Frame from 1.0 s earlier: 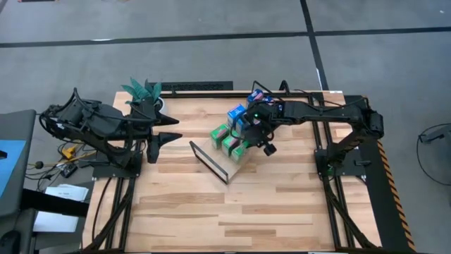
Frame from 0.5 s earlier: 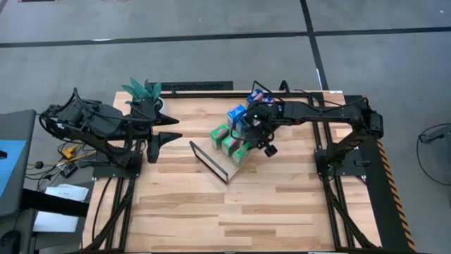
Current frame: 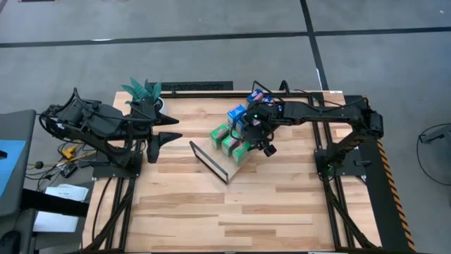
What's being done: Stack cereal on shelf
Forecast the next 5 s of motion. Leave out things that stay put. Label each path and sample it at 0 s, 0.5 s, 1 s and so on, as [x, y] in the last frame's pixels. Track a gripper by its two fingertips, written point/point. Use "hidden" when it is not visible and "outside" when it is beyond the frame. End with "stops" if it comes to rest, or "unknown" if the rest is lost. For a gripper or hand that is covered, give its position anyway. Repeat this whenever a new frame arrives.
robot's left gripper: [179, 121]/[182, 134] [179, 121]/[182, 134] [180, 121]/[182, 134] [180, 121]/[183, 134] [170, 113]/[171, 125] [153, 124]/[150, 133] [148, 124]/[145, 132] [150, 128]/[146, 137] [152, 132]/[149, 140] [168, 146]/[166, 155] [175, 155]/[174, 163]
robot's right gripper: [247, 151]/[241, 142] [248, 149]/[241, 139] [249, 146]/[241, 134] [265, 115]/[261, 101] [294, 108]/[285, 97] [309, 125]/[300, 115] [272, 139]/[261, 129] [278, 137]/[271, 122] [303, 134]/[300, 121] [286, 146]/[284, 134] [284, 146]/[282, 135]

